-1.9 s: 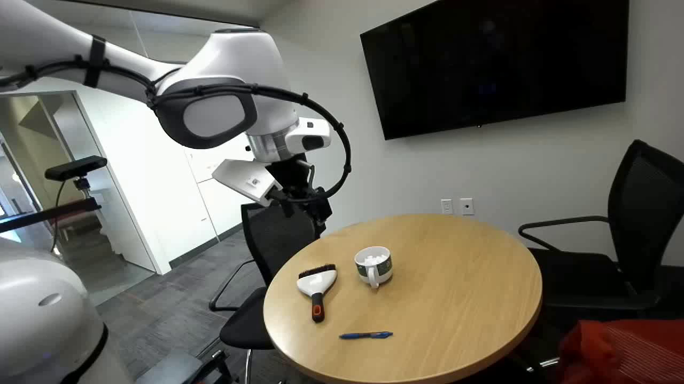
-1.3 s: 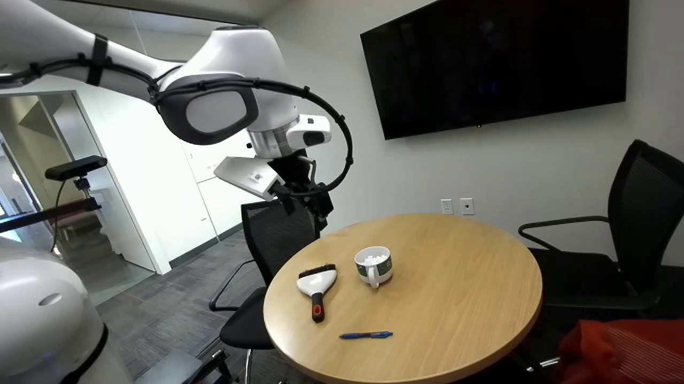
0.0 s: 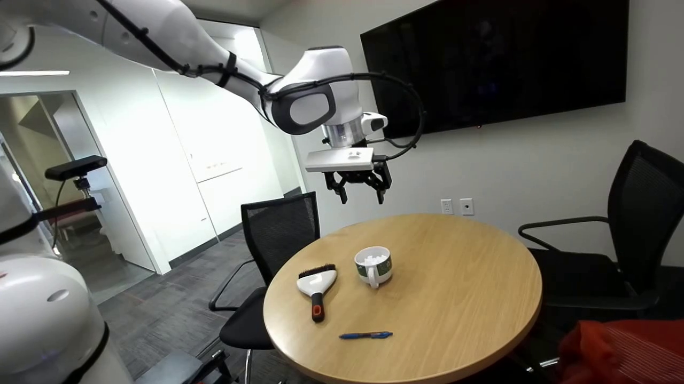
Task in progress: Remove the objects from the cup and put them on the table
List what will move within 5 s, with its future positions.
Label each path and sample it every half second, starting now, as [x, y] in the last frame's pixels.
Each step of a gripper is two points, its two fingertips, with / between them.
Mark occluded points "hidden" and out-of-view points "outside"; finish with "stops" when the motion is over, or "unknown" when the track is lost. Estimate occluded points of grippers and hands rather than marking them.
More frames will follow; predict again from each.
white and green mug: [374, 267] [374, 267] [374, 267] [374, 267] [374, 267] [374, 267] [374, 267] [375, 267] [377, 266] [380, 265] [386, 260]
gripper: [381, 201]/[348, 202] [392, 206]/[360, 210] [412, 229]/[382, 234] [414, 239]/[385, 244] [404, 239]/[376, 244] [404, 244]/[378, 249] [408, 250]/[383, 257] [412, 256]/[387, 262] [407, 262]/[395, 265] [401, 263]/[398, 263] [405, 255]/[402, 256]

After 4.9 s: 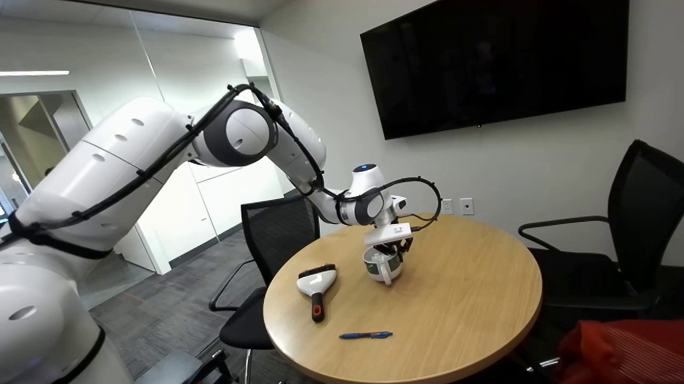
white and green mug: [383, 265] [396, 246] [404, 242] [408, 249] [417, 251] [427, 249] [429, 246] [431, 243] [429, 239] [425, 236] [421, 233]
heap of small white pieces: [382, 261] hidden hidden hidden hidden hidden hidden [421, 262] stops
gripper: [402, 260]/[399, 261] [413, 237]/[411, 238] [428, 220]/[426, 222] [417, 234]/[416, 237] [423, 237]/[422, 240] [432, 229]/[432, 232] [434, 223]/[434, 226] [432, 222]/[432, 225] [427, 220]/[428, 223] [422, 216]/[422, 219] [417, 214]/[418, 217]

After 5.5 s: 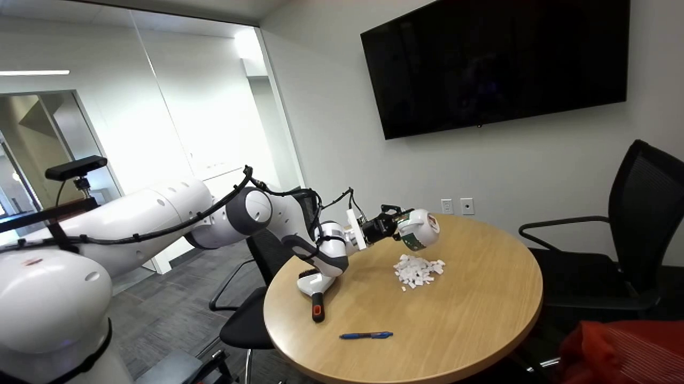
white and green mug: [418, 230] [420, 234] [424, 234] [425, 229] [425, 224] [423, 222] [416, 222] [404, 224] [396, 224] [392, 227] [386, 232]
gripper: [413, 211]/[415, 213] [417, 215]/[417, 218] [423, 214]/[424, 217] [427, 211]/[427, 214] [430, 208]/[429, 211] [432, 208]/[431, 210] [430, 212]/[429, 214] [422, 217]/[420, 219] [412, 219]/[409, 220] [411, 221]/[408, 222] [407, 229]/[405, 230]

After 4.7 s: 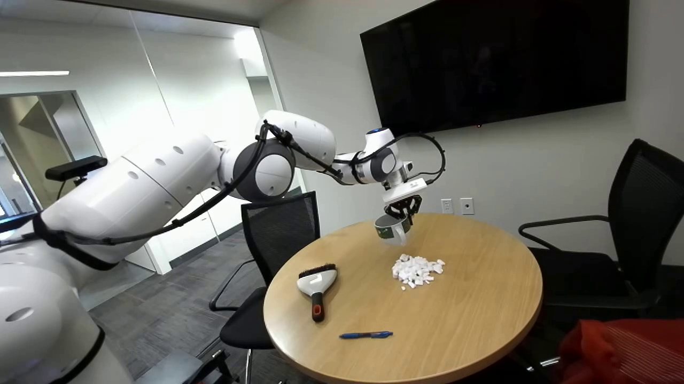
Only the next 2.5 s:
white and green mug: [392, 229] [378, 235] [343, 244] [345, 247] [352, 248] [355, 249]
gripper: [411, 224]/[409, 225] [395, 230]/[392, 231] [357, 238]/[355, 239] [360, 238]/[358, 239] [366, 239]/[364, 240] [372, 228]/[362, 235]

